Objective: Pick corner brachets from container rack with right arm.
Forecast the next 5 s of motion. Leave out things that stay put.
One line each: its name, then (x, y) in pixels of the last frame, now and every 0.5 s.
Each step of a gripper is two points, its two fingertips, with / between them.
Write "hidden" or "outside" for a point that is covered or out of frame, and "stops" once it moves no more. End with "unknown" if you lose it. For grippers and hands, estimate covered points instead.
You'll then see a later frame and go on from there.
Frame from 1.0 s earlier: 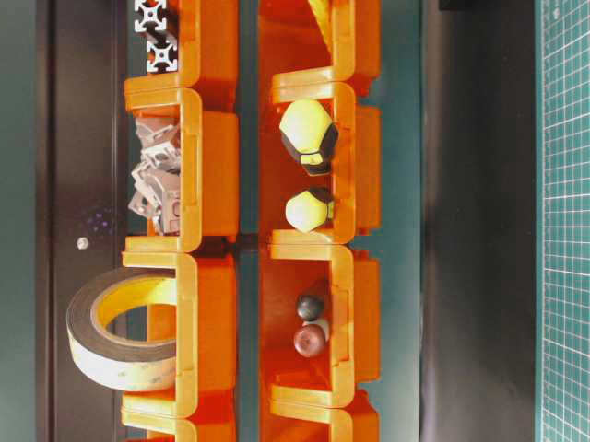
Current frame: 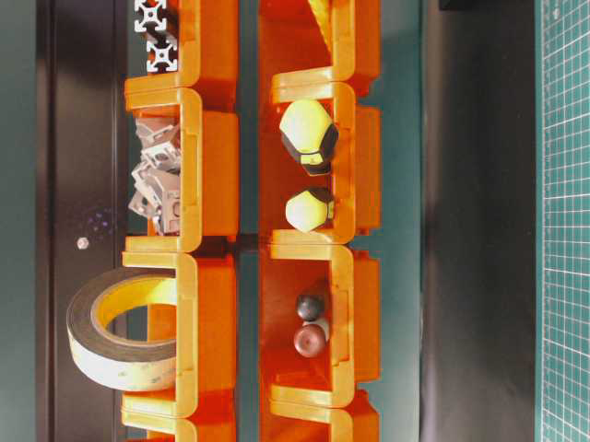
silver metal corner bracket: (150, 175) (150, 175) (150, 175) (152, 175) (156, 175) (158, 175) (161, 175) (154, 175) (139, 177) (118, 178) (3, 176)
black two-finger gripper: outside (74, 118)/(74, 112) (105, 138)/(106, 132) (141, 165)/(140, 157) (158, 178)/(155, 167) (165, 178)/(162, 167) (169, 178)/(166, 168) (162, 180)/(159, 171) (144, 184)/(141, 174) (126, 187)/(124, 178) outside

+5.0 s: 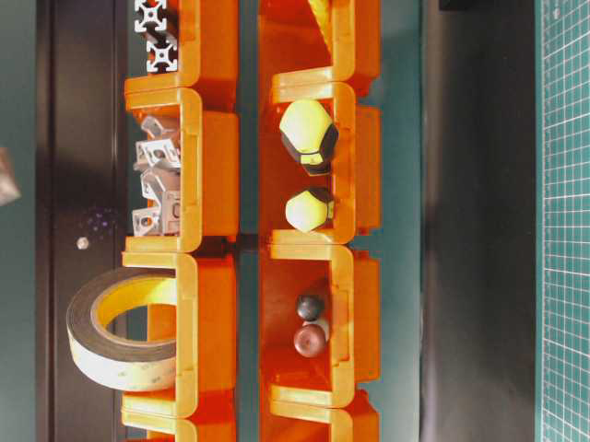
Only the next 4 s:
silver metal corner bracket: (3, 176) hidden (352, 1) (489, 104) hidden hidden hidden hidden hidden
black two-finger gripper: outside outside (330, 13)/(355, 0) (485, 134)/(496, 94) (562, 208)/(588, 149) (521, 198)/(585, 138) (481, 188)/(582, 126) (434, 167)/(537, 97) (386, 142)/(481, 64)

